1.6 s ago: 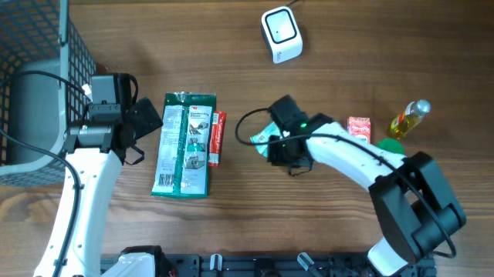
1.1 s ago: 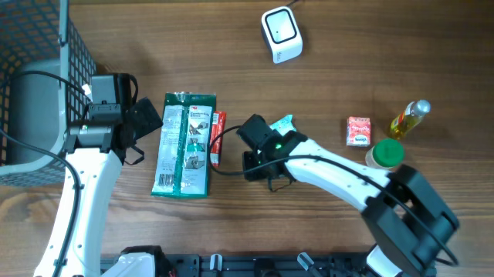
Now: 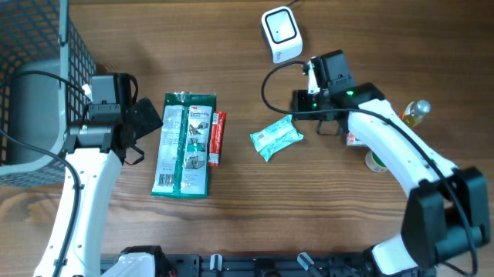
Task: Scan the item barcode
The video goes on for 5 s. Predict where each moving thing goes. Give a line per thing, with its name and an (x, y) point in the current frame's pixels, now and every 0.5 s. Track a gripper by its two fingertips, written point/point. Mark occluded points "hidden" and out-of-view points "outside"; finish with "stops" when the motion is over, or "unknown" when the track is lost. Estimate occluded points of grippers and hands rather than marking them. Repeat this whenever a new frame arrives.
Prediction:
teal wipes packet: (276, 138) (275, 139) (273, 141) (272, 142) (272, 142) (272, 142) (271, 142) (275, 129) (278, 130) (283, 127) (302, 87)
robot's right gripper: (291, 106)/(311, 105) (278, 132)/(297, 131) (283, 141)/(298, 144) (284, 131)/(302, 136) (277, 131)/(304, 138) (283, 131)/(298, 135) (282, 138)/(283, 138) (288, 116)/(289, 116) (290, 122)/(290, 122) (294, 120)/(294, 120) (311, 103)/(312, 102)

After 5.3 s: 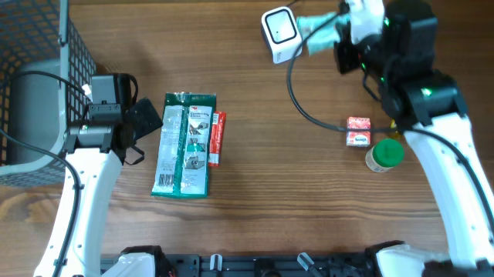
teal wipes packet: (324, 32) (301, 14) (293, 20) (293, 35) (306, 88) (324, 136) (339, 150) (343, 154) (346, 155) stops
robot's right gripper: (338, 19)/(340, 19) (298, 0)/outside (295, 14)/(296, 13) (290, 29)/(291, 28) (293, 36)/(294, 35) (323, 131)/(325, 130) (310, 117)/(317, 117) (320, 158)/(326, 159) (272, 123)/(276, 124) (220, 131)/(220, 130) (209, 144)/(210, 144)

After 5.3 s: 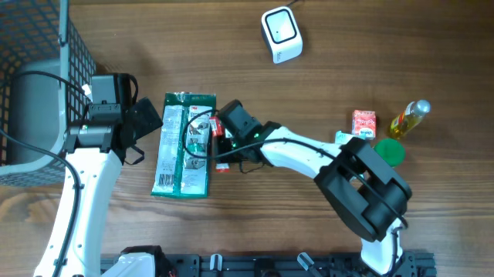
red stick sachet: (220, 144) (249, 144) (249, 143) (249, 143) (248, 141) (243, 137) (239, 132) (246, 131) (247, 130) (250, 125) (255, 112)
robot's right gripper: (220, 154)/(220, 154) (257, 141)/(265, 139) (267, 154)/(277, 149) (264, 151)/(272, 147) (268, 149)/(269, 149) (260, 136)/(260, 136) (258, 135)/(259, 134) (274, 134)/(274, 133) (274, 134)/(275, 133) (279, 129)/(280, 129) (280, 129)/(281, 128)

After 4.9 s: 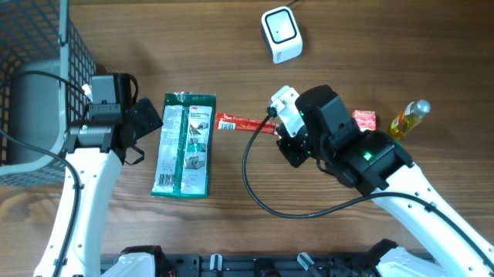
red stick sachet: (250, 125) (275, 56) (297, 2) (293, 30) (300, 26) (303, 66) (305, 82) (305, 60) (301, 25) (303, 15) (290, 22)
robot's right gripper: (280, 129)/(280, 128) (304, 61)/(305, 60) outside (308, 17)/(308, 16) (314, 9)/(314, 8) (318, 56)/(318, 56) (309, 106)/(310, 106) (312, 66)/(312, 66) (321, 14)/(321, 14) (323, 10)/(324, 10) (308, 11)/(308, 11)

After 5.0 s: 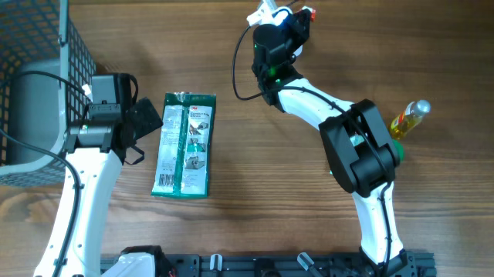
red stick sachet: (290, 22) (308, 13) (298, 18) (288, 23) (294, 44) (320, 91) (332, 113) (334, 117) (337, 122) stops
robot's right gripper: (308, 11)/(308, 11) (324, 3)/(325, 3) (324, 4)/(325, 4) (314, 6)/(314, 6) (299, 17)/(299, 17) (332, 78)/(332, 78) (313, 121)/(342, 127) (183, 133)/(208, 130) (201, 154)/(221, 151) (248, 152)/(266, 152) (244, 136)/(266, 138)

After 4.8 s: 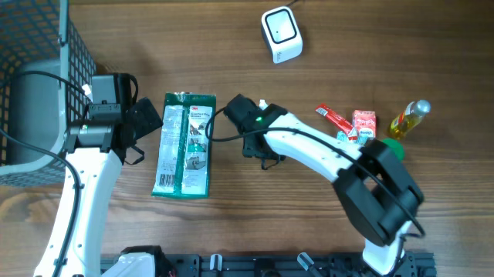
green and white gloves package: (184, 145) (184, 145) (184, 145) (184, 145) (202, 150) (228, 158) (234, 159) (234, 159) (233, 159) (232, 159) (237, 154)
robot's right gripper: (255, 149)/(274, 150) (237, 130)/(258, 131) (248, 160)/(266, 161) (201, 123)/(205, 123) (199, 152)/(199, 152) (243, 163)/(243, 163) (226, 136)/(243, 136) (243, 164)/(265, 166) (238, 159)/(260, 160) (247, 164)/(248, 164) (253, 157)/(256, 158)

